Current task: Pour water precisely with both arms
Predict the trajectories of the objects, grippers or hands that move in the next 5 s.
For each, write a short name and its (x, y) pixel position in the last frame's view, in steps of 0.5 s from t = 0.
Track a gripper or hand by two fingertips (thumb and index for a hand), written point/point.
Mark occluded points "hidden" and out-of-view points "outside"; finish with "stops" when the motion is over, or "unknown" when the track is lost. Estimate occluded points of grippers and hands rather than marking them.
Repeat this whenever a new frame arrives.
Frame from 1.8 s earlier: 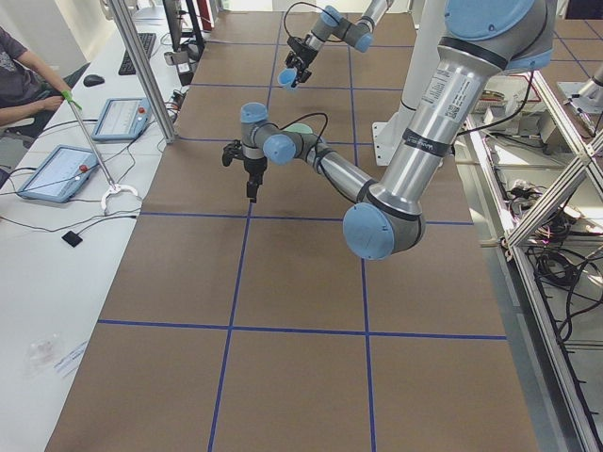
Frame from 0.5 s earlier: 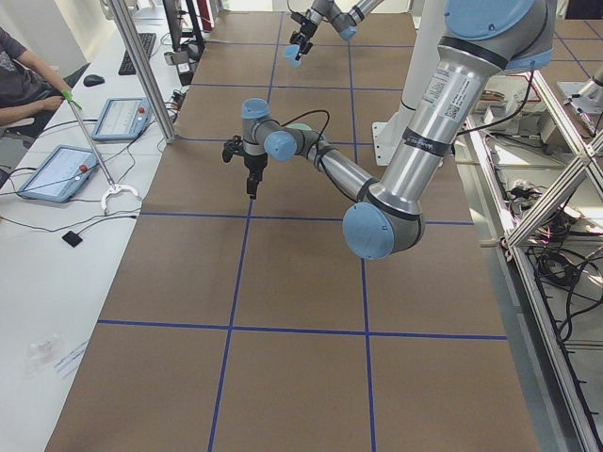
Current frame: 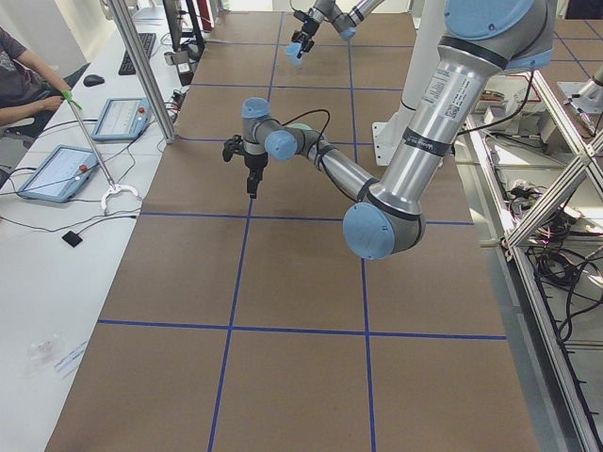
robot's right gripper: (299, 57)/(292, 52) (301, 56)/(293, 51) (302, 56)/(294, 51) (301, 57)/(293, 52) (302, 58)/(294, 53) (302, 58)/(295, 53) (303, 58)/(295, 53) (305, 58)/(295, 51) (310, 55)/(300, 49) (309, 45)/(298, 40) (297, 34)/(288, 29)

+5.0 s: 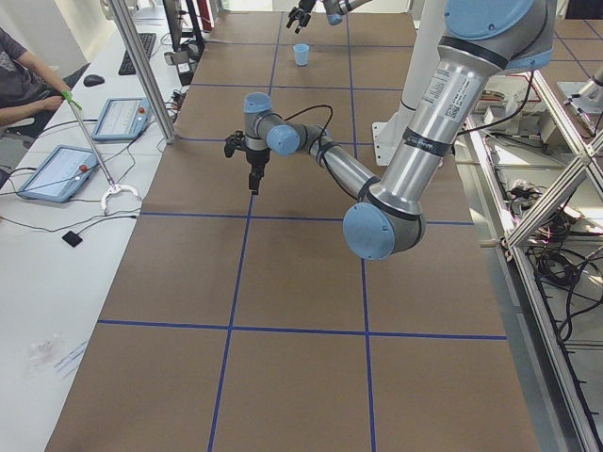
hand on the right: (69, 91)/(73, 98) (51, 95)/(55, 102) (33, 99)/(37, 107) (20, 96)/(25, 104) (20, 78)/(26, 86) (21, 69)/(30, 73) (22, 62)/(33, 64) outside outside outside outside
hand on the left: (60, 97)/(64, 100) (56, 94)/(60, 98) (51, 91)/(56, 96) (48, 89)/(54, 95) stops
robot's left gripper: (256, 195)/(262, 178) (248, 198)/(254, 181) (232, 219)/(242, 200) (212, 265)/(226, 240) (221, 287)/(232, 258) (220, 296)/(233, 266) (223, 298)/(234, 268) (236, 251)/(242, 225) (260, 205)/(263, 184) (287, 167)/(288, 150) (297, 153)/(297, 137)
robot's right gripper: (297, 34)/(288, 29) (285, 34)/(279, 29) (268, 27)/(266, 21) (270, 28)/(270, 22) (278, 26)/(280, 19) (289, 14)/(287, 6) (293, 9)/(292, 1) stops

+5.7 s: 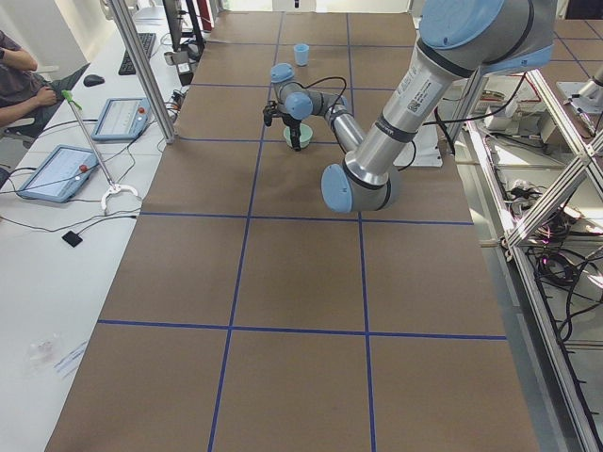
pale green bowl: (298, 136) (298, 136) (298, 136) (298, 136) (298, 136) (297, 134) (295, 132) (293, 128) (284, 144) (274, 171) (274, 213)
robot's left gripper: (299, 150)/(299, 137) (298, 147)/(298, 137) (296, 146)/(296, 137) (297, 145)/(296, 140) (297, 146)/(297, 141) (298, 142)/(298, 142) (297, 138)/(297, 137) (292, 133)/(292, 133) (279, 144)/(279, 143) (271, 183)/(271, 182) (267, 231)/(267, 230)

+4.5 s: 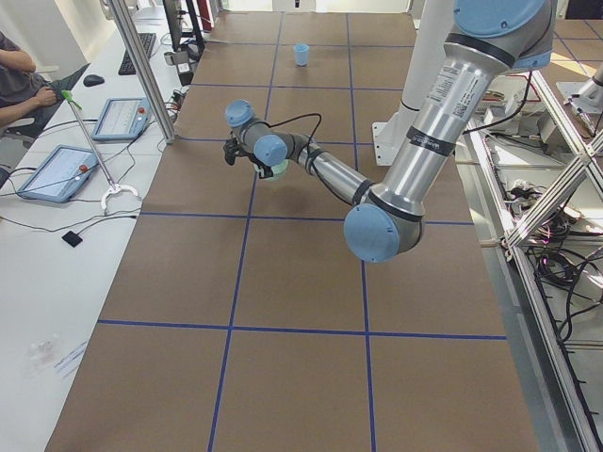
pale green bowl: (274, 168) (274, 210) (275, 249) (281, 259) (284, 265) (284, 266) hidden hidden hidden hidden hidden
robot's left gripper: (271, 179)/(271, 179) (267, 227)/(267, 227) (269, 262)/(269, 261) (277, 270)/(277, 270) (278, 273)/(278, 271) (272, 281)/(277, 257) (242, 298)/(253, 269) (223, 321)/(234, 287) (238, 333)/(247, 298) stops

